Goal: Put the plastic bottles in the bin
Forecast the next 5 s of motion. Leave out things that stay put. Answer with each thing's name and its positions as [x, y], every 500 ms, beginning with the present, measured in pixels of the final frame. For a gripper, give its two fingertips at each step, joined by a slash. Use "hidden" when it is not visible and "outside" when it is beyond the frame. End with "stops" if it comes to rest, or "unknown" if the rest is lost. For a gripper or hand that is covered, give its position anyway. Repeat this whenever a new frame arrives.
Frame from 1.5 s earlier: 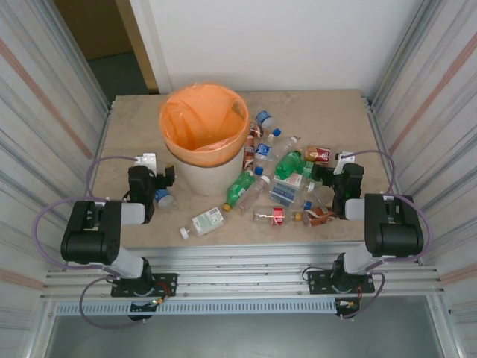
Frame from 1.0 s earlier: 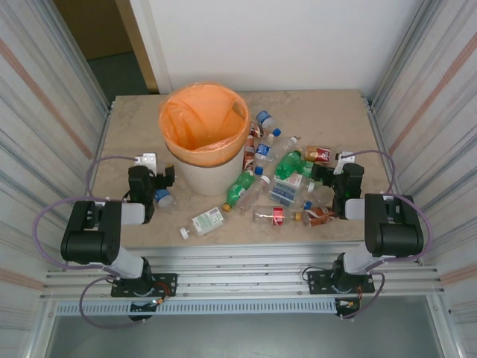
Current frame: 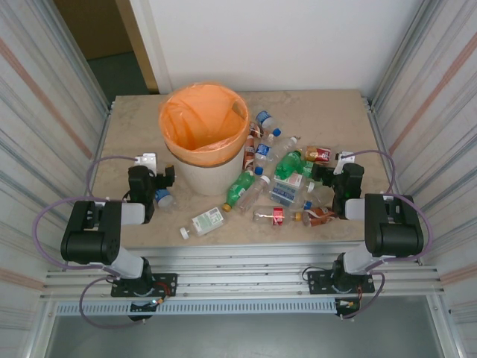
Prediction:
blue-label water bottle: [160, 192] [160, 192] [160, 192] [160, 192] [160, 192] [160, 192] [151, 177] [141, 158] [130, 139] [150, 105] [177, 93]
robot's left gripper: [142, 166]/[168, 166] [133, 162]/[160, 160] [122, 168]/[148, 158] [138, 198]/[161, 184] [148, 205]/[170, 192] [153, 206]/[170, 197] [155, 203]/[167, 196] [142, 194]/[155, 187] [129, 156]/[143, 149] [140, 113]/[157, 110] [186, 97]/[202, 102]
robot's right gripper: [318, 163]/[342, 166] [319, 163]/[343, 166] [328, 152]/[354, 157] [335, 154]/[361, 162] [337, 157]/[364, 165] [335, 157]/[362, 166] [335, 159]/[362, 167] [338, 157]/[365, 167] stops

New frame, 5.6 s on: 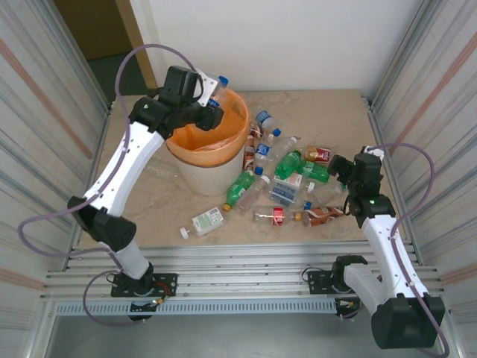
blue-label water bottle: [211, 101] [209, 117] [211, 128] [211, 133] hidden hidden hidden hidden hidden hidden hidden
robot's left gripper: [204, 107]/[218, 114] [203, 118]/[215, 127] [206, 128]/[216, 136] [207, 135]/[217, 143] [204, 135]/[218, 145] [200, 121]/[217, 132] [186, 94]/[209, 106] [135, 96]/[170, 101] [106, 135]/[134, 121] [121, 157]/[144, 140] [133, 173]/[152, 155]

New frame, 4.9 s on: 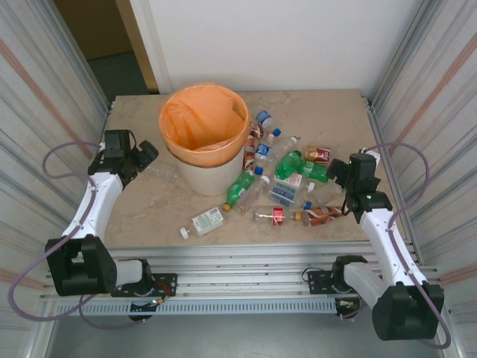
clear unlabeled bottle: [157, 168] [157, 168] [157, 168] [156, 168] [155, 167] [146, 159] [136, 147] [143, 120] [179, 91] [207, 99] [209, 117]
robot's left gripper: [131, 171]/[151, 152] [140, 175]/[159, 157] [148, 174]/[166, 157] [153, 178]/[170, 164] [153, 179]/[166, 169] [150, 180]/[161, 173] [136, 159]/[149, 151] [134, 123]/[149, 117] [178, 87]/[194, 87] [204, 100]/[218, 104] [207, 119]/[220, 123]
robot's right gripper: [338, 165]/[364, 177] [338, 166]/[363, 178] [338, 164]/[364, 176] [339, 163]/[365, 175] [339, 163]/[365, 175] [341, 162]/[368, 175] [342, 163]/[369, 175] [346, 160]/[372, 174] [351, 161]/[376, 177] stops

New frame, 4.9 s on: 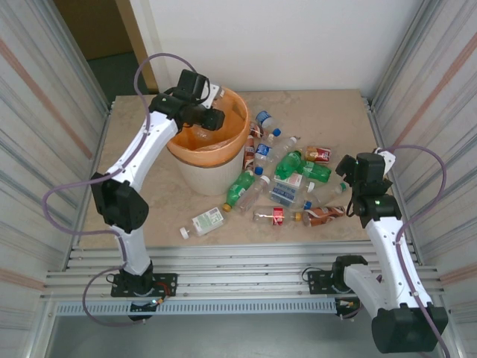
clear unlabeled bottle: [209, 115] [209, 127] [209, 134] hidden hidden hidden hidden hidden hidden hidden hidden
robot's left gripper: [207, 115]/[219, 120] [206, 127]/[218, 132] [202, 135]/[215, 140] [197, 128]/[217, 138] [188, 104]/[211, 113] [169, 91]/[198, 101] [149, 114]/[181, 122] [144, 147]/[175, 156] [161, 176]/[187, 188] [185, 195]/[207, 211] [189, 202]/[212, 214]

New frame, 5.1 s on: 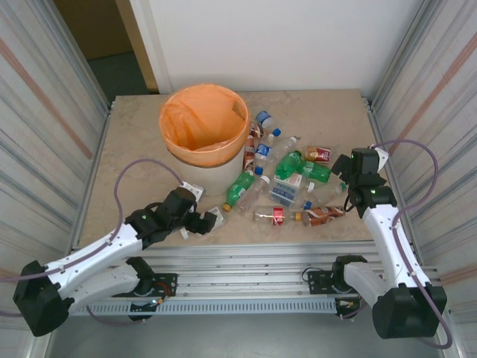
square white-label bottle: [205, 222] [205, 222] [205, 221] [200, 221] [192, 219] [171, 211] [152, 195] [153, 159] [159, 106] [200, 91] [205, 104]
robot's left gripper: [187, 205]/[211, 216] [187, 213]/[211, 222] [191, 216]/[214, 225] [195, 218]/[208, 223] [190, 217]/[200, 218] [167, 208]/[177, 206] [144, 189]/[155, 186] [145, 153]/[157, 151] [154, 98]/[168, 100] [197, 83]/[208, 88] [203, 100]/[212, 105]
robot's right gripper: [345, 163]/[370, 178] [345, 163]/[370, 178] [345, 162]/[371, 178] [346, 162]/[371, 178] [347, 163]/[372, 178] [345, 163]/[370, 178] [346, 163]/[371, 178] [344, 162]/[369, 178] [343, 161]/[367, 176] [342, 164]/[367, 179] [343, 178]/[367, 195]

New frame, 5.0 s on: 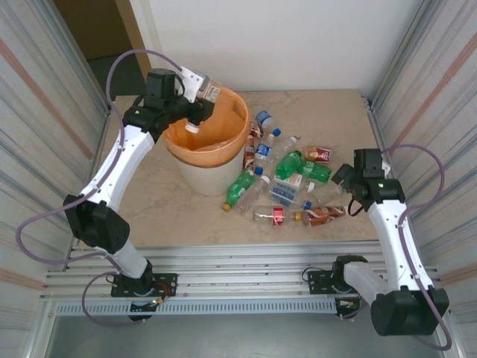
square white-label bottle: [205, 104] [207, 118] [207, 128] hidden hidden hidden hidden hidden hidden hidden hidden
brown coffee bottle: [325, 216] [325, 216] [325, 216] [325, 216] [325, 216] [324, 216] [325, 217] [336, 207] [321, 179] [299, 146] [271, 129]
robot's left gripper: [203, 99]/[212, 105] [208, 113]/[216, 119] [204, 113]/[216, 121] [204, 113]/[219, 122] [204, 108]/[222, 121] [190, 107]/[215, 121] [187, 113]/[215, 126] [185, 112]/[213, 123] [189, 114]/[215, 124] [215, 115]/[235, 126] [244, 111]/[259, 122]
robot's right gripper: [343, 177]/[367, 195] [329, 201]/[349, 223] [316, 204]/[334, 225] [309, 202]/[327, 221] [311, 206]/[326, 222] [311, 210]/[326, 226] [313, 213]/[324, 225] [323, 205]/[333, 216] [327, 186]/[339, 195] [301, 152]/[313, 154] [259, 141]/[271, 136]

